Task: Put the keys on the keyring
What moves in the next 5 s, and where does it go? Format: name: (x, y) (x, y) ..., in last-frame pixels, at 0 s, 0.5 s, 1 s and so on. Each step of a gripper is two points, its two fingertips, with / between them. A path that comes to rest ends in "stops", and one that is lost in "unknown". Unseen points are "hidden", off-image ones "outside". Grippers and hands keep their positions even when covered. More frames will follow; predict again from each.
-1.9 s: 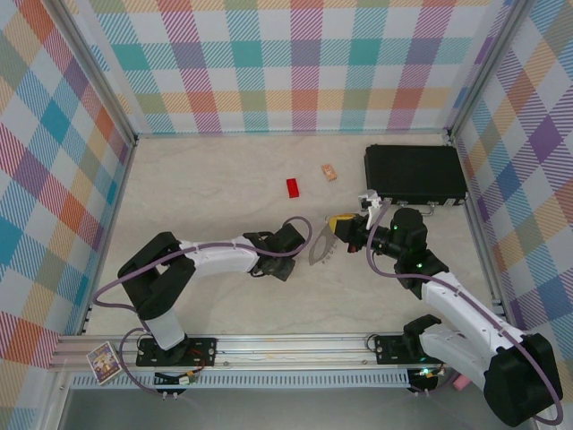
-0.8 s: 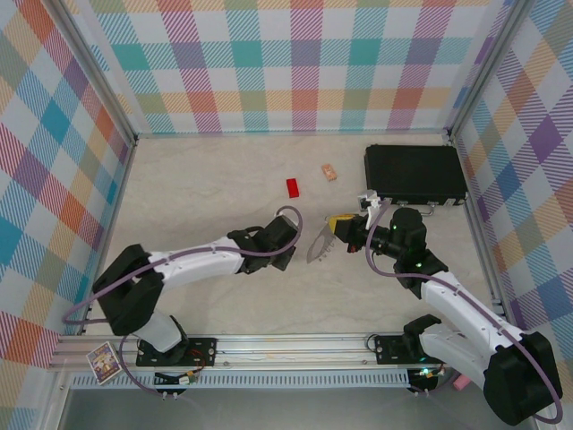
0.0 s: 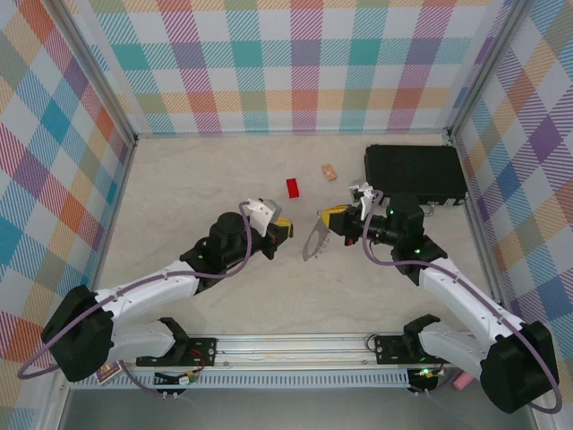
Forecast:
metal keyring plate with rings: (316, 238) (310, 243) (305, 247) (301, 251) (293, 254) (285, 257) (280, 258) (281, 261) stops
small key: (292, 231) (296, 233) (289, 234) (283, 235) (278, 244) (274, 254) (273, 251) stops
robot's left gripper: (289, 223)/(289, 223) (294, 225)/(294, 225) (298, 222)/(298, 222) (282, 224)/(282, 224) (267, 244)/(267, 244) (270, 249)/(270, 249) (270, 245)/(270, 245) stops
robot's right gripper: (322, 214)/(322, 214) (315, 218)/(315, 218) (312, 220)/(312, 220) (309, 227)/(309, 227) (288, 239)/(288, 238) (284, 238)/(284, 238) (284, 240)/(284, 239) stops

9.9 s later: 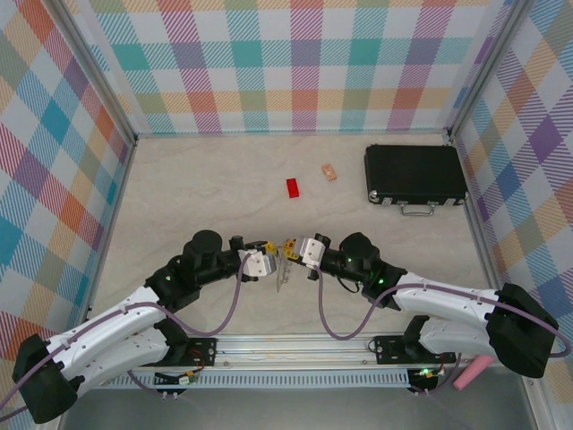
metal keyring plate with rings: (283, 269) (282, 267) (281, 266) (285, 261) (288, 257) stops
small key: (277, 253) (277, 254) (278, 252) (284, 246) (289, 241) stops
robot's left gripper: (275, 248)/(275, 248) (275, 250)/(275, 250) (275, 247)/(275, 247) (285, 239)/(285, 239) (287, 233)/(287, 233) stops
robot's right gripper: (283, 248)/(283, 248) (284, 247)/(284, 247) (285, 245)/(285, 245) (295, 235)/(295, 235) stops

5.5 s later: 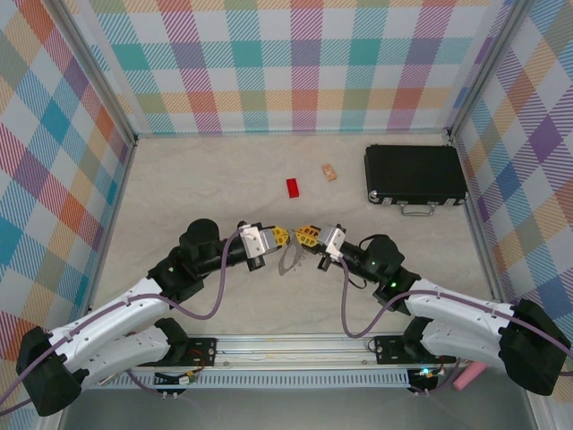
small key: (289, 242) (289, 238) (288, 230) (290, 233) (293, 237) stops

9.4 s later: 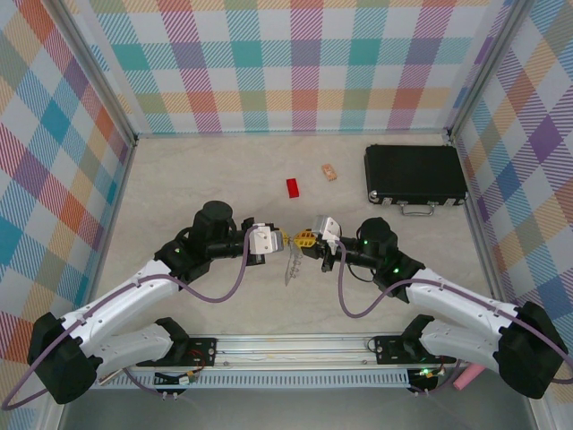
small key: (289, 245) (290, 247) (290, 250) (287, 248) (286, 245) (287, 243) (288, 243) (289, 244) (288, 242) (287, 241) (286, 231)
robot's left gripper: (287, 239)/(287, 239) (287, 239)/(287, 239) (289, 245)/(289, 245) (285, 240)/(285, 240) (284, 239)/(284, 239) (286, 238)/(286, 238) (286, 237)/(286, 237) (286, 238)/(286, 238) (287, 239)/(287, 239) (286, 236)/(286, 236) (280, 220)/(280, 220)

